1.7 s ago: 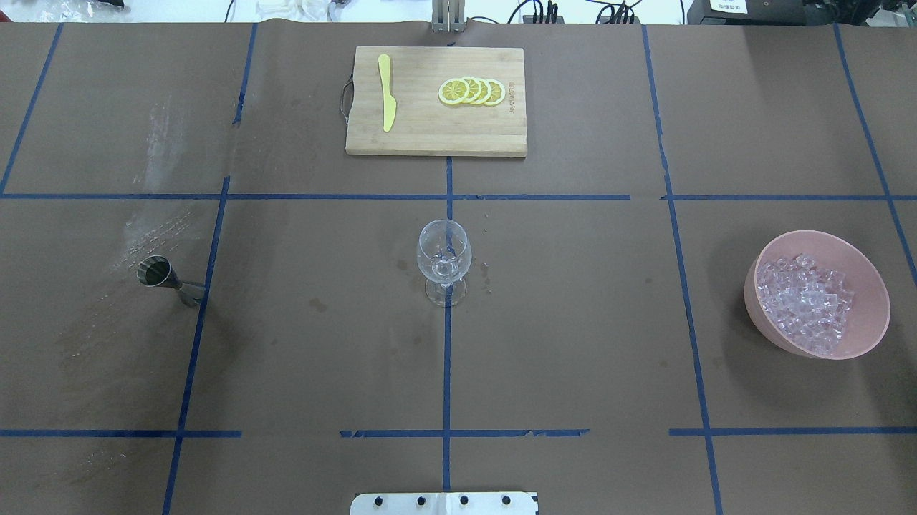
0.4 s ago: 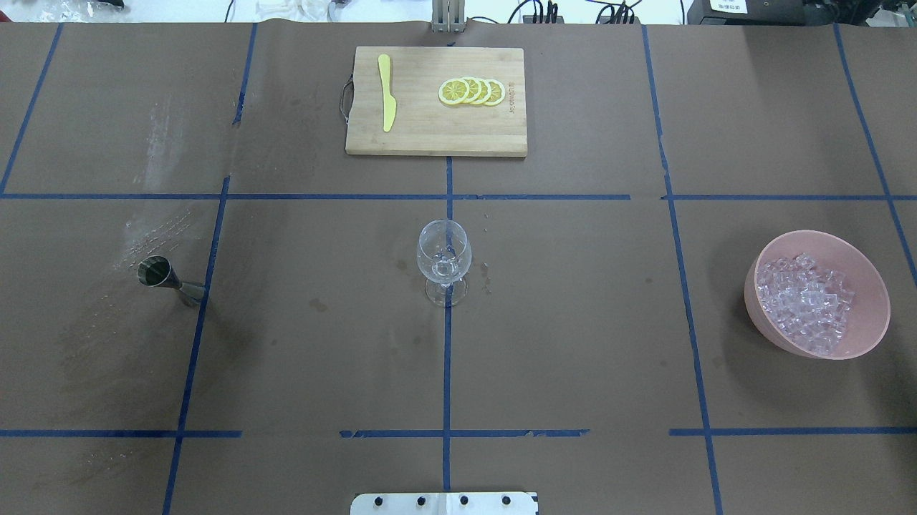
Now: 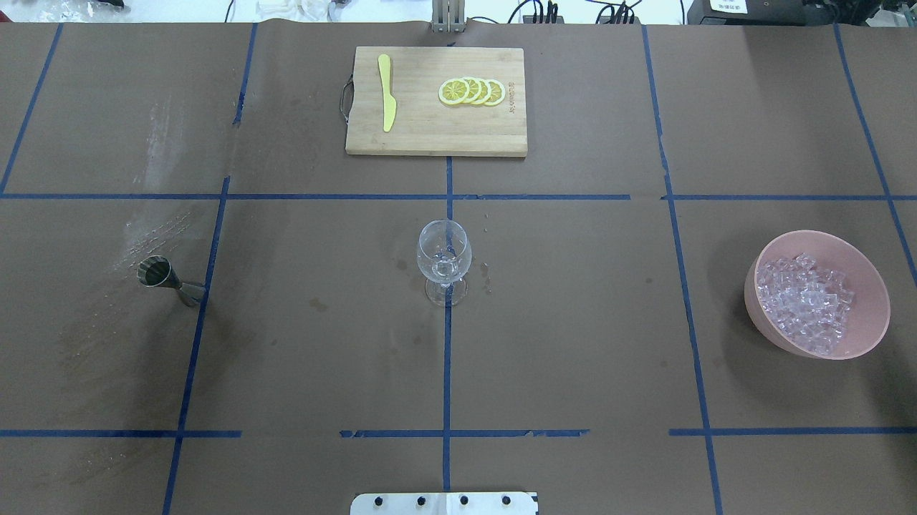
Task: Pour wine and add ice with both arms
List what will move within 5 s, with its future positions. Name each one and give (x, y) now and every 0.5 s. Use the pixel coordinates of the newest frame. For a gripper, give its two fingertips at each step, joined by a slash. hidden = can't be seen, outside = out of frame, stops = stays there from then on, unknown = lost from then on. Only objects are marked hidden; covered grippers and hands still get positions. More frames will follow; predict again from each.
robot's left gripper: outside outside outside/(48, 129) (89, 162)/(144, 178) (116, 219)/(175, 230) (126, 255)/(183, 264) (139, 278)/(192, 285) (163, 282)/(196, 286) (165, 277)/(187, 279) stops

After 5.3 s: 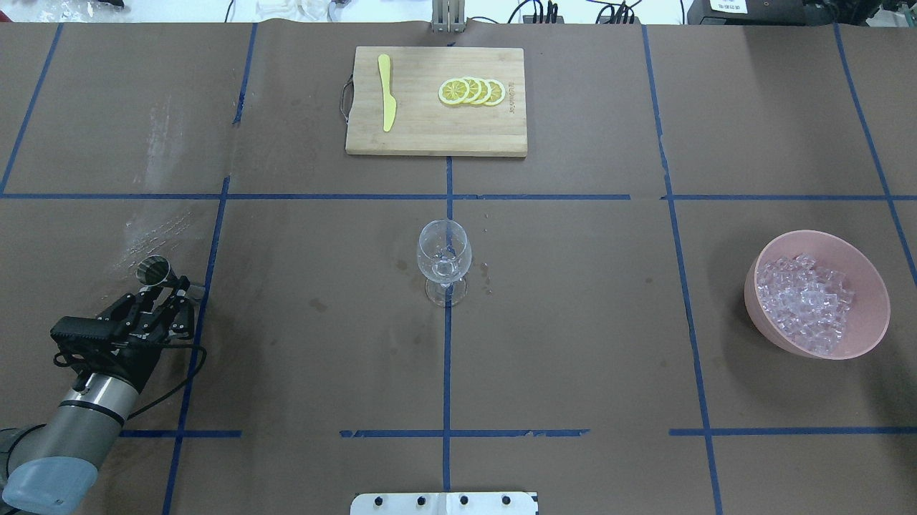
steel jigger: (170, 282) (172, 282) (172, 282) (173, 281) (173, 278) (214, 267) (278, 249) (328, 237) (364, 230) (394, 223) (383, 218)
robot's left gripper: (164, 277)/(186, 279) (165, 278)/(186, 280) (167, 278)/(188, 281) (175, 278)/(188, 280) (177, 275)/(189, 276) (197, 266)/(210, 269) (280, 246)/(292, 251) (345, 231)/(357, 238) (379, 223)/(391, 232) (381, 221)/(390, 232) (377, 210)/(383, 221)

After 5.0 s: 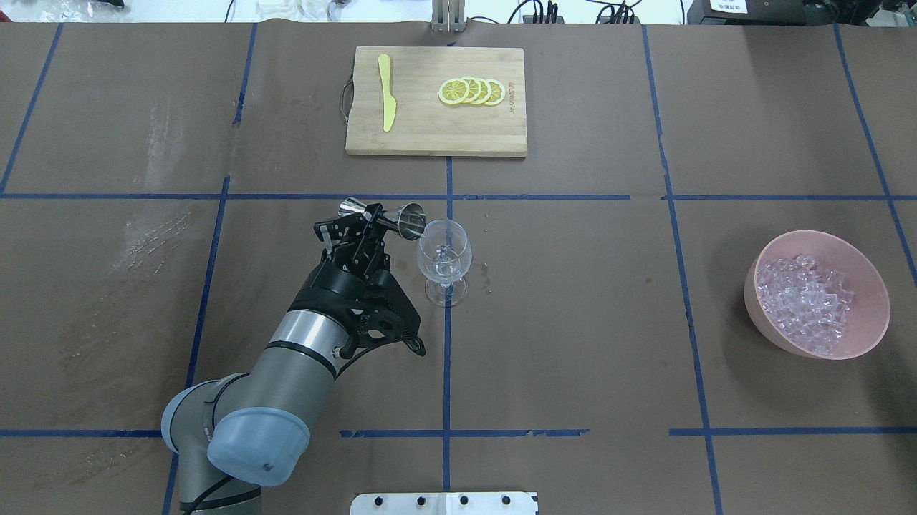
steel jigger: (383, 217) (383, 214) (386, 210) (388, 205) (389, 199) (387, 190) (352, 191) (291, 203) (229, 215) (180, 224) (161, 235)
robot's left gripper: (377, 209)/(383, 220) (379, 204)/(383, 215) (384, 198)/(386, 209) (389, 194)/(389, 204) (389, 188)/(389, 199) (383, 174)/(386, 185) (385, 184)/(395, 195) (329, 204)/(341, 212) (248, 220)/(261, 223) (180, 225)/(193, 226) (161, 236)/(174, 237)

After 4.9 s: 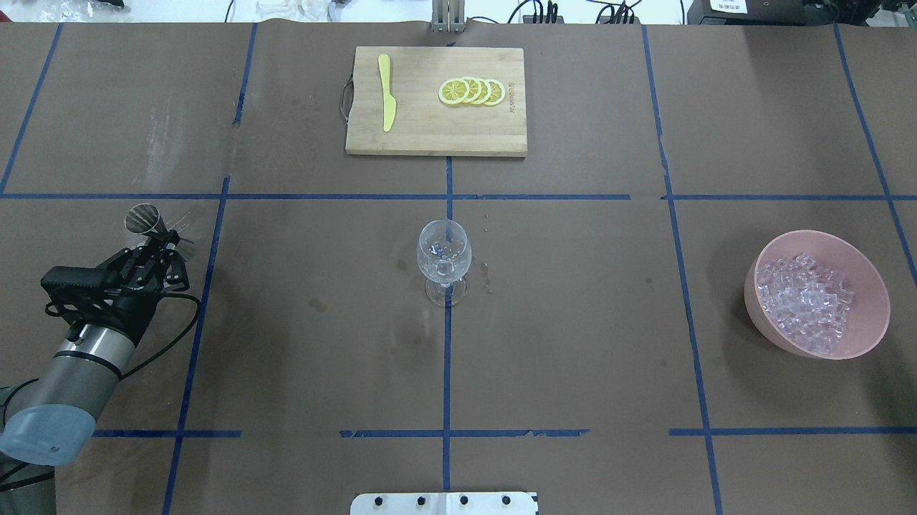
steel jigger: (160, 232) (163, 247) (168, 260) (172, 272) stops
robot's left gripper: (164, 232)/(176, 233) (165, 249)/(178, 250) (174, 263)/(186, 264) (174, 266)/(190, 268) (140, 258)/(193, 263) (127, 242)/(183, 246) (126, 215)/(182, 228) (67, 147)/(121, 176) outside outside outside

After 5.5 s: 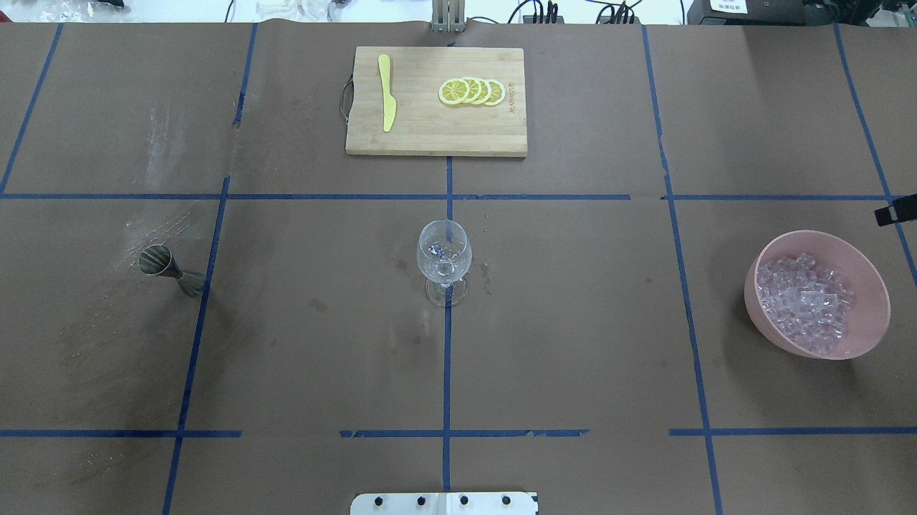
clear ice cube: (802, 300) (802, 300) (802, 300) (802, 300) (802, 300) (791, 290) (715, 250) (586, 222) hidden hidden hidden
robot's right gripper: (871, 223)/outside (802, 263)/(854, 258) (784, 283)/(834, 278) (784, 295)/(829, 291) (786, 300)/(812, 296) (784, 292)/(799, 289) (718, 246)/(733, 243) (605, 218)/(623, 217) (483, 213)/(503, 214) (437, 222)/(457, 223) (437, 231)/(457, 231)

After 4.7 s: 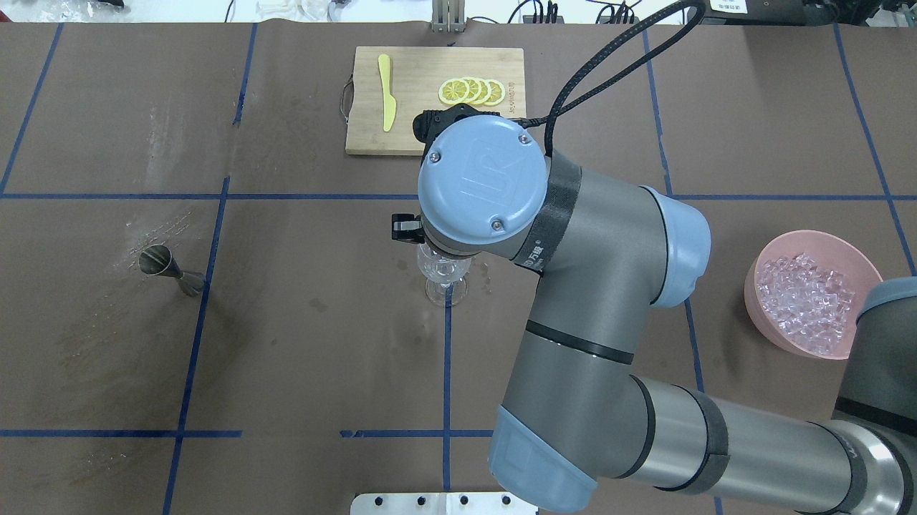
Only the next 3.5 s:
robot's right gripper: (438, 230)/(458, 230) (428, 231)/(461, 232) (411, 234)/(480, 235) (503, 200)/(570, 197) (706, 188)/(764, 172) outside outside outside

